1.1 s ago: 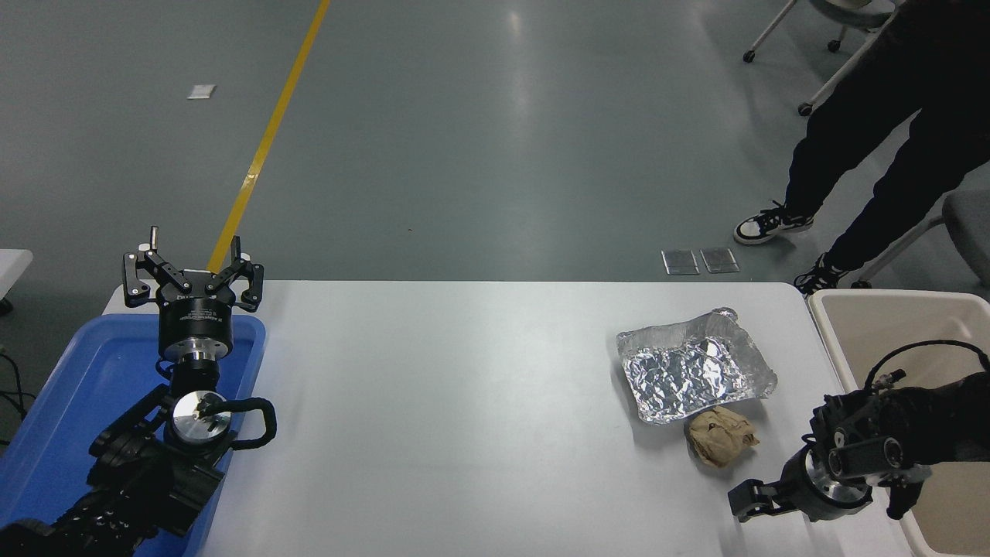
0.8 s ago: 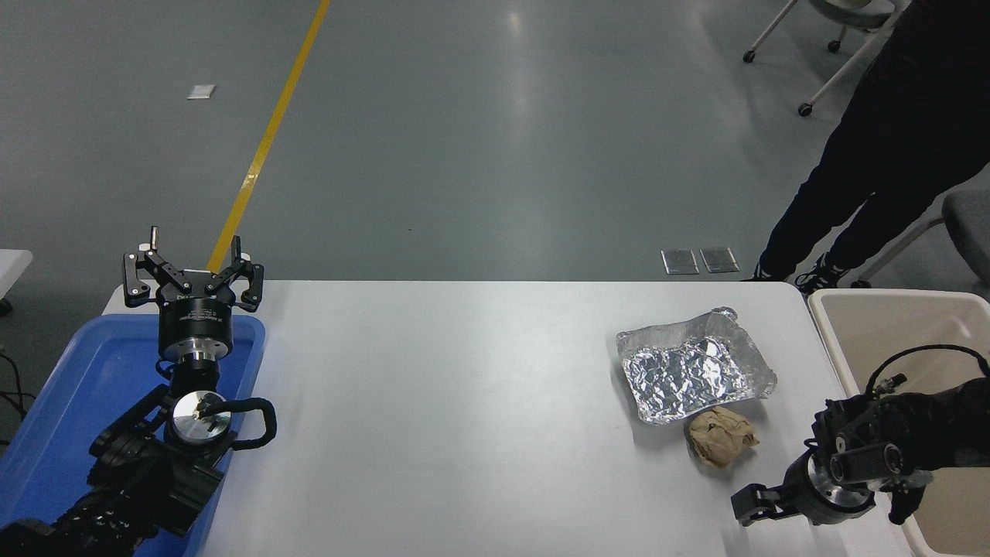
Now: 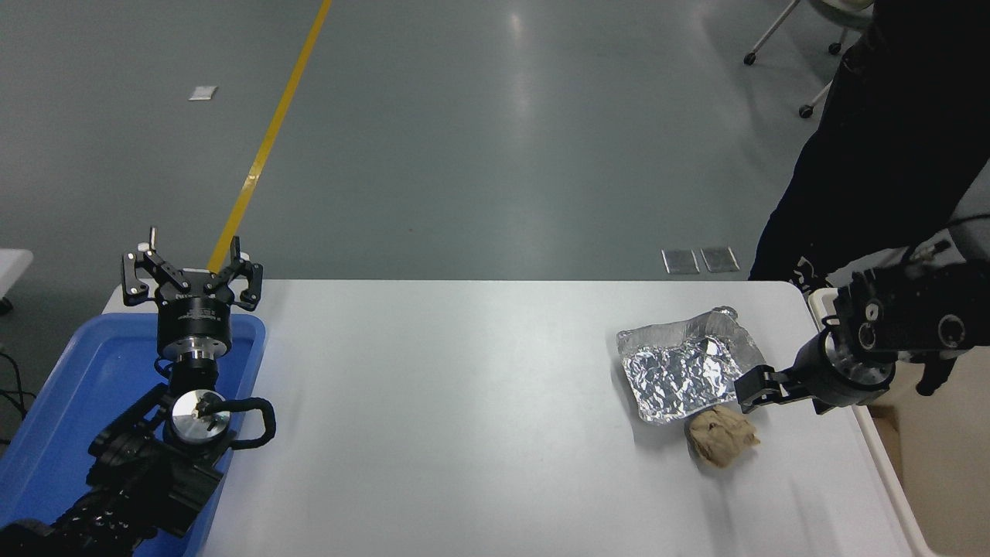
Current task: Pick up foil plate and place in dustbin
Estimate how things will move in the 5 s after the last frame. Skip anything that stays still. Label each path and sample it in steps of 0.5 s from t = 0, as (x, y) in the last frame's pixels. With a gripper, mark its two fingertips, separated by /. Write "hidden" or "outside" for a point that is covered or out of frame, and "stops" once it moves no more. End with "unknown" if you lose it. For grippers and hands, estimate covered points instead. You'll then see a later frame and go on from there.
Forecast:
crumpled foil tray: (695, 367) (695, 367) (695, 367) (695, 367) (695, 367) (693, 367) (687, 367) (682, 341) (736, 282) (840, 170) (932, 182)
robot's right gripper: (753, 412)/(821, 412) (790, 293)/(870, 289) (801, 224)/(884, 211) (780, 259)/(849, 248) (733, 330)/(793, 328) (736, 348)/(766, 348) (749, 355)/(749, 355) (744, 340)/(744, 340) (826, 229)/(826, 229) (924, 122)/(924, 122) outside

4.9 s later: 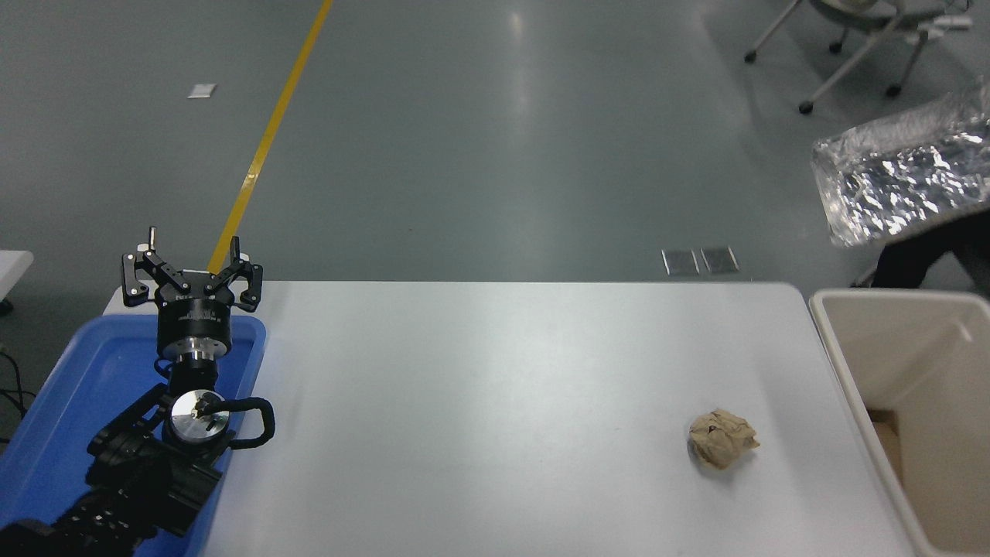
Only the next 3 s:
crumpled foil tray: (927, 162) (963, 292) (947, 376) (931, 421) hidden hidden hidden
robot's right gripper: outside outside outside outside (956, 262)/outside (759, 242)/(829, 260) (696, 285)/(776, 296)

